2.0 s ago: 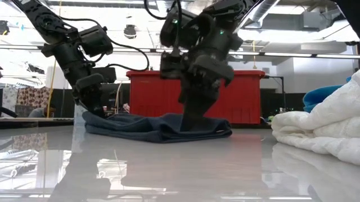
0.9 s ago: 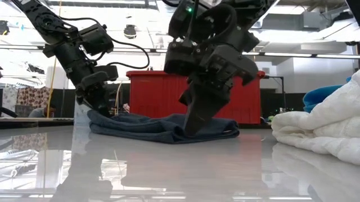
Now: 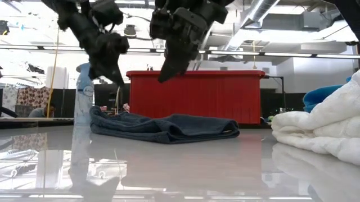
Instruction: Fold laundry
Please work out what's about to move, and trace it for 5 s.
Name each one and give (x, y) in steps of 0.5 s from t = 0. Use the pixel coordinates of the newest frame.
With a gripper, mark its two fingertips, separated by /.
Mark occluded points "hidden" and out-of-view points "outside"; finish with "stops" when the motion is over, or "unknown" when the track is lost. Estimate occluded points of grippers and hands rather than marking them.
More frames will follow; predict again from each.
dark blue pants: (164, 128) (164, 128) (163, 128) (174, 128) (190, 128) (191, 128) (191, 128) (192, 128) (195, 129) (197, 130) (159, 128)
robot's left gripper: (123, 85)/(124, 85) (108, 93)/(108, 93) (106, 107)/(106, 107) (113, 126)/(113, 126) (145, 111)/(145, 111) (132, 96)/(137, 93) (136, 92)/(143, 88) (131, 100)/(138, 97) (151, 88)/(155, 81) (152, 132)/(152, 132) (101, 141)/(101, 141)
robot's right gripper: (158, 80)/(158, 81) (172, 88)/(172, 89) (175, 89)/(175, 89) (176, 90)/(175, 90) (182, 93)/(182, 95) (174, 97)/(178, 103) (166, 101)/(172, 106) (167, 115)/(174, 119) (171, 100)/(177, 106) (183, 77)/(188, 84) (186, 80)/(191, 87)

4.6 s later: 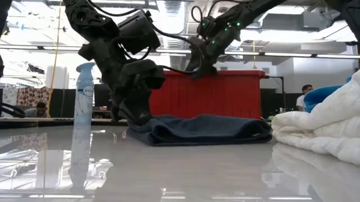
dark blue pants: (198, 130) (150, 128) (101, 126) (101, 126) (112, 126) (134, 126) (134, 126) (133, 126) (131, 126) (126, 127) (158, 126)
robot's left gripper: (146, 137)/(146, 137) (97, 135)/(97, 135) (140, 96)/(140, 96) (148, 106)/(148, 106) (166, 130)/(166, 130) (196, 89)/(196, 89) (166, 87)/(166, 87) (165, 94)/(165, 94) (165, 104)/(165, 104) (165, 107)/(165, 107) (160, 99)/(160, 99)
robot's right gripper: (184, 73)/(189, 80) (184, 85)/(189, 92) (180, 92)/(185, 98) (199, 66)/(203, 73) (205, 54)/(209, 62) (210, 70)/(214, 77) (195, 82)/(201, 89) (190, 110)/(196, 116) (190, 129)/(196, 135) (197, 139)/(199, 140) (211, 126)/(211, 126)

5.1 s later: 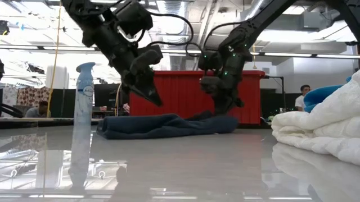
dark blue pants: (166, 126) (172, 124) (177, 120) (175, 116) (161, 115) (162, 115) (167, 115) (176, 114) (176, 109) (172, 113) (170, 113)
robot's left gripper: (160, 103)/(160, 103) (168, 129)/(168, 129) (172, 136)/(172, 136) (177, 130)/(177, 130) (177, 113)/(177, 113) (134, 104)/(134, 104) (127, 133)/(127, 133) (153, 139)/(153, 139) (165, 130)/(165, 130) (166, 125)/(166, 125) (139, 106)/(139, 106)
robot's right gripper: (214, 123)/(214, 123) (214, 111)/(214, 111) (209, 102)/(209, 102) (195, 87)/(195, 87) (186, 83)/(186, 83) (187, 85)/(187, 85) (189, 86)/(189, 86) (188, 83)/(188, 83) (176, 67)/(176, 67) (170, 81)/(170, 81) (165, 78)/(165, 78)

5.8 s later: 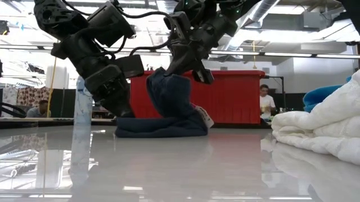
dark blue pants: (165, 110) (160, 115) (156, 120) (156, 120) (155, 120) (155, 120) (155, 120) (155, 120) (150, 119) (137, 119) (127, 120)
robot's left gripper: (137, 126)/(137, 126) (136, 130)/(136, 130) (129, 99)/(129, 99) (140, 90)/(140, 90) (144, 104)/(139, 107) (139, 96)/(138, 96) (140, 97)/(139, 97) (144, 99)/(136, 104) (145, 106)/(144, 106) (130, 96)/(130, 96) (118, 98)/(118, 98)
robot's right gripper: (165, 76)/(165, 76) (162, 66)/(165, 73) (165, 77)/(170, 85) (179, 90)/(184, 96) (179, 90)/(184, 96) (181, 90)/(185, 96) (180, 90)/(184, 96) (182, 91)/(186, 97) (187, 92)/(191, 98) (187, 92)/(190, 98) (179, 88)/(182, 94)

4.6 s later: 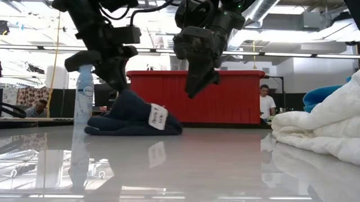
dark blue pants: (134, 118) (124, 120) (113, 120) (105, 120) (105, 121) (104, 121) (104, 122) (102, 123) (103, 123) (104, 123) (107, 123)
robot's left gripper: (126, 94)/(126, 94) (113, 100)/(113, 100) (100, 100)/(99, 101) (100, 101)/(99, 101) (103, 99)/(102, 99) (120, 85)/(120, 85) (119, 101)/(119, 101) (92, 123)/(92, 123) (89, 129)/(89, 129) (91, 128)/(91, 128) (92, 127)/(92, 127)
robot's right gripper: (185, 91)/(189, 97) (177, 85)/(180, 92) (158, 71)/(160, 78) (127, 75)/(129, 83) (113, 113)/(115, 118) (114, 122)/(117, 127) (115, 124)/(118, 129) (121, 114)/(124, 120) (152, 90)/(156, 98) (143, 111)/(156, 121) (135, 112)/(148, 123)

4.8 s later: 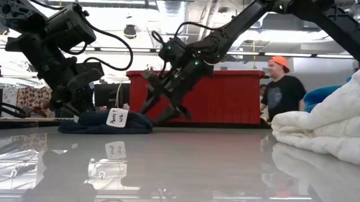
dark blue pants: (105, 123) (111, 123) (116, 122) (153, 109) (210, 86) (267, 65) (320, 55) (352, 61) (355, 60) (354, 61) (353, 63)
robot's left gripper: (91, 128)/(91, 128) (95, 126)/(95, 126) (109, 116)/(109, 116) (132, 82)/(132, 82) (142, 63)/(142, 63) (142, 64)/(142, 64) (143, 65)/(143, 65) (144, 67)/(144, 67) (149, 62)/(149, 62) (151, 59)/(151, 59) (167, 54)/(169, 49)
robot's right gripper: (138, 114)/(150, 125) (129, 124)/(142, 137) (139, 130)/(140, 132) (163, 108)/(164, 109) (207, 57)/(208, 58) (235, 15)/(237, 17) outside outside outside outside outside

